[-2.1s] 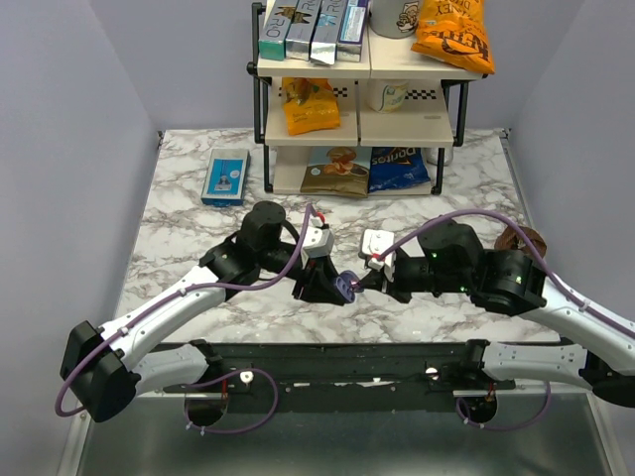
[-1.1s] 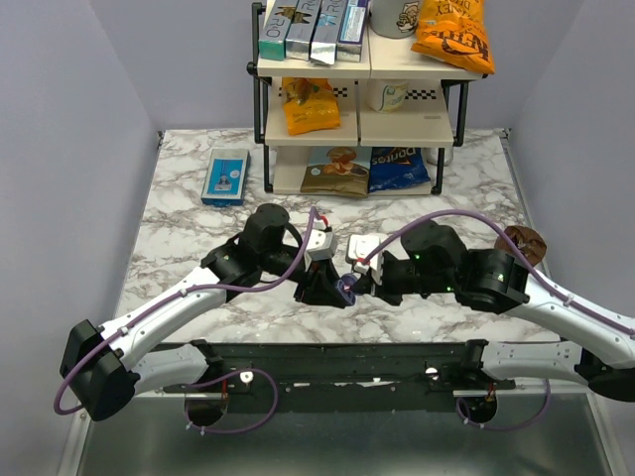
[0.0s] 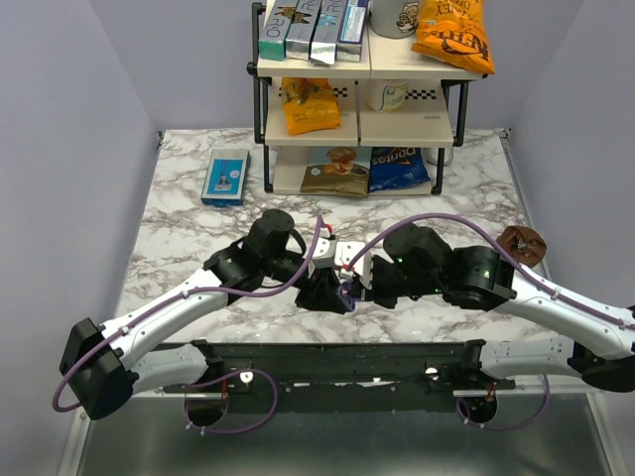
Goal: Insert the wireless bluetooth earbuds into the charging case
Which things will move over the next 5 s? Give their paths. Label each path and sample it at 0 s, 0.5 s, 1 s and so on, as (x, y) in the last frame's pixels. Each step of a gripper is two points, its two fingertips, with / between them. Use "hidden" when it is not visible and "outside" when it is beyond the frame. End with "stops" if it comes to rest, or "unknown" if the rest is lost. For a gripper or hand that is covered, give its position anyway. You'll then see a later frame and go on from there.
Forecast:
lavender charging case: (346, 297) (343, 299) (342, 301) (343, 299) (343, 298) (345, 293) (332, 270) (293, 245) (275, 241) stops
purple earbud: (344, 293) (342, 295) hidden hidden hidden hidden (330, 273) (293, 249) (277, 245) stops
robot's left gripper: (349, 300)/(347, 310) (346, 301)/(345, 311) (345, 305)/(343, 315) (346, 303)/(345, 312) (348, 301)/(347, 310) (350, 297)/(349, 306) (340, 281)/(342, 290) (293, 247)/(301, 253) (276, 245)/(285, 248) stops
robot's right gripper: (351, 293)/(351, 293) (350, 295)/(350, 295) (348, 298)/(348, 298) (348, 296)/(348, 296) (346, 296)/(347, 291) (341, 299)/(344, 279) (376, 261)/(393, 242) (341, 256)/(352, 251) (308, 258)/(322, 254) (313, 257)/(324, 253) (316, 259)/(324, 256)

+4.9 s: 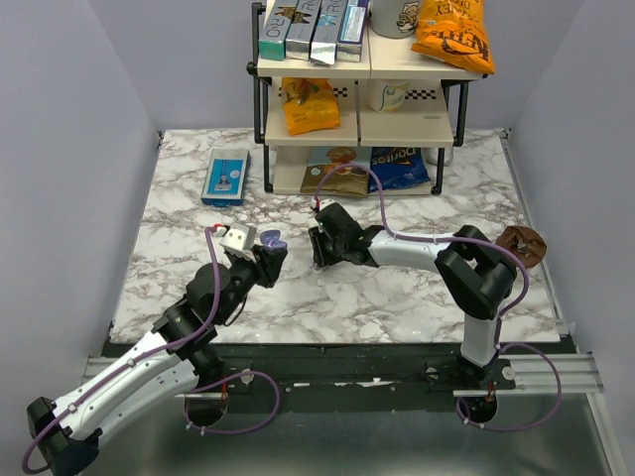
lavender charging case: (273, 241) (273, 241) (274, 241) (278, 241) (283, 243) (286, 244) stops
purple earbud: (275, 245) (275, 245) (276, 245) (280, 245) (285, 247) (288, 248) stops
purple earbud: (316, 267) (319, 266) (328, 265) (348, 266) stops
robot's left gripper: (277, 246)/(286, 249) (277, 246)/(286, 249) (278, 246)/(287, 249) (282, 247)/(291, 249) (287, 249)/(296, 252) (290, 249)/(298, 252) stops
robot's right gripper: (315, 259)/(325, 255) (320, 259)/(323, 258) (329, 262)/(330, 262) (355, 268)/(356, 269) (354, 266)/(363, 270) (352, 257)/(362, 258) (353, 258)/(362, 257) (349, 267)/(359, 266) (350, 266)/(360, 266) (352, 268)/(358, 268) (346, 269)/(359, 269)

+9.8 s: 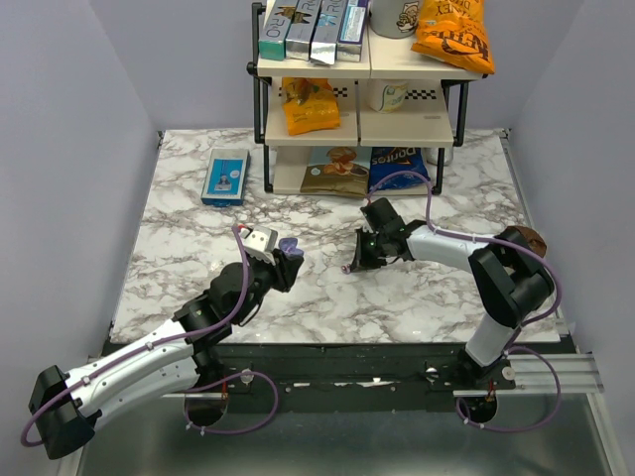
purple earbud: (345, 269) (345, 269) (343, 267) (340, 265) (340, 265) hidden hidden hidden hidden (363, 270) (363, 270)
robot's right gripper: (351, 270)/(351, 270) (345, 268)/(353, 269) (343, 271)/(350, 272) (345, 268)/(346, 268) (350, 266)/(354, 266) (333, 265)/(349, 266) (336, 261)/(346, 261) (351, 263)/(358, 261) (350, 272)/(365, 264) (356, 266)/(372, 266) (362, 269)/(375, 275)

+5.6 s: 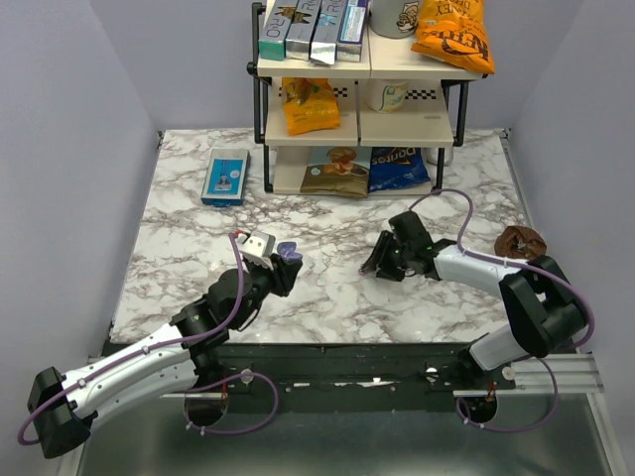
robot's right gripper: (364, 267)/(377, 273) (363, 265)/(375, 271) (365, 266)/(378, 271) (368, 268)/(379, 271) (366, 267)/(381, 271) (370, 259)/(380, 261) (371, 265)/(378, 266) (373, 269)/(373, 269) (378, 259)/(378, 259) (370, 267)/(378, 267) (365, 272)/(374, 272)

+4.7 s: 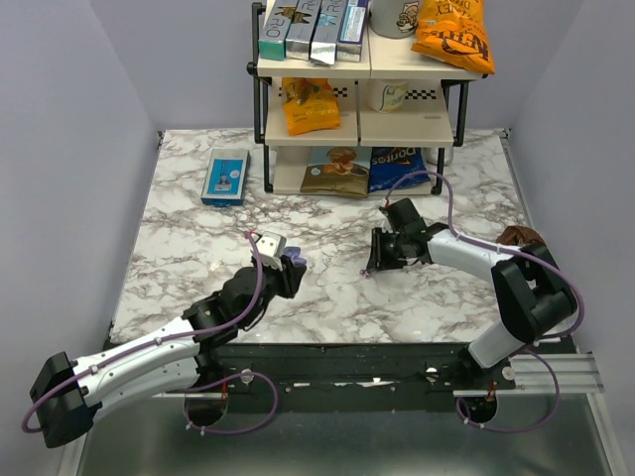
purple earbud: (365, 274) (365, 277) (364, 280) (363, 281) (364, 283) stops
robot's right gripper: (368, 268)/(376, 268) (366, 273)/(371, 273) (366, 276)/(366, 276) (367, 275)/(368, 275) (363, 277)/(372, 278) (364, 281)/(373, 282) stops

